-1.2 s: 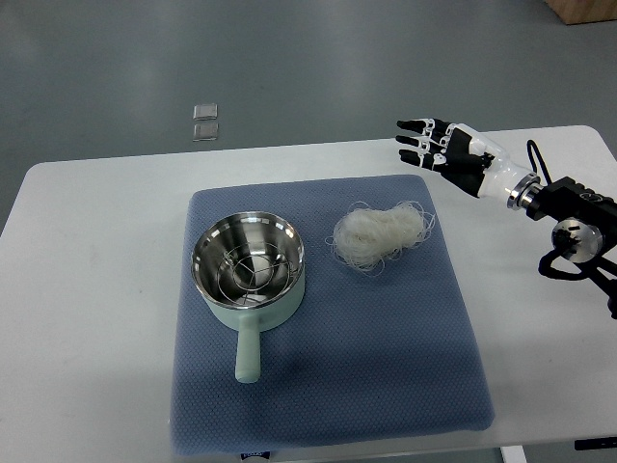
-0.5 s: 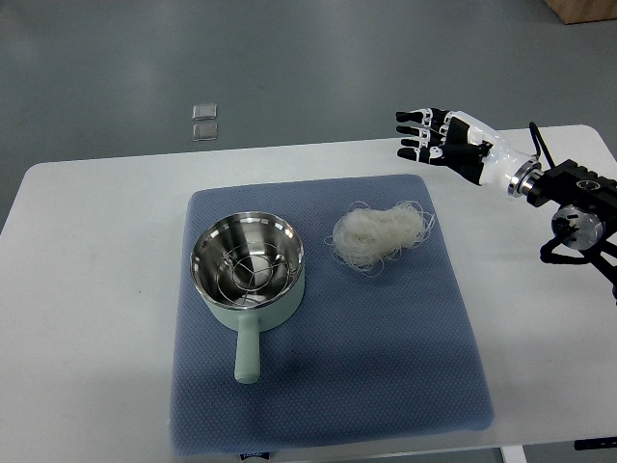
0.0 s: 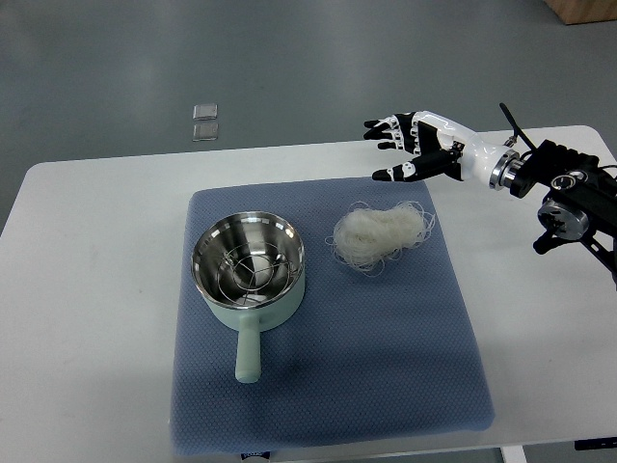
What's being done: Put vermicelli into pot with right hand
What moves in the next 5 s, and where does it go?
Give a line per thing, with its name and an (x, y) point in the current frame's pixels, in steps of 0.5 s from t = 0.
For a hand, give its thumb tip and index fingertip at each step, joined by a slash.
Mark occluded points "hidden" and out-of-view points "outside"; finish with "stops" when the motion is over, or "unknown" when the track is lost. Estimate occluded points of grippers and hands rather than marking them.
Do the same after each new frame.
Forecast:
white vermicelli bundle: (380, 234) (380, 234) (379, 235) (375, 236) (372, 237) (355, 216) (334, 190) (298, 187) (264, 225) (260, 252) (261, 258)
black and white robot hand: (373, 176)/(364, 136) (371, 228)/(349, 194) (388, 244)/(363, 215) (390, 254)/(366, 225) (384, 253)/(364, 226) (364, 226)/(347, 199) (339, 194)/(327, 166) (302, 185)/(291, 155) (273, 222)/(253, 193) (274, 221)/(251, 183) (316, 191)/(296, 151)

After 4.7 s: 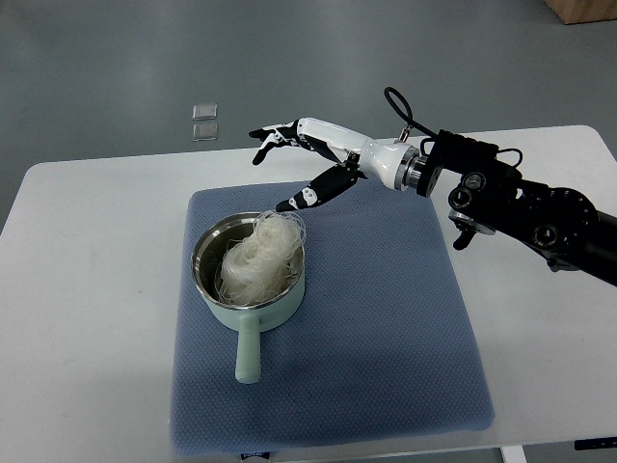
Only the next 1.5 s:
black and white robot hand: (277, 208)/(255, 163) (343, 179)/(325, 143) (376, 171)/(361, 138) (384, 175)/(368, 142)

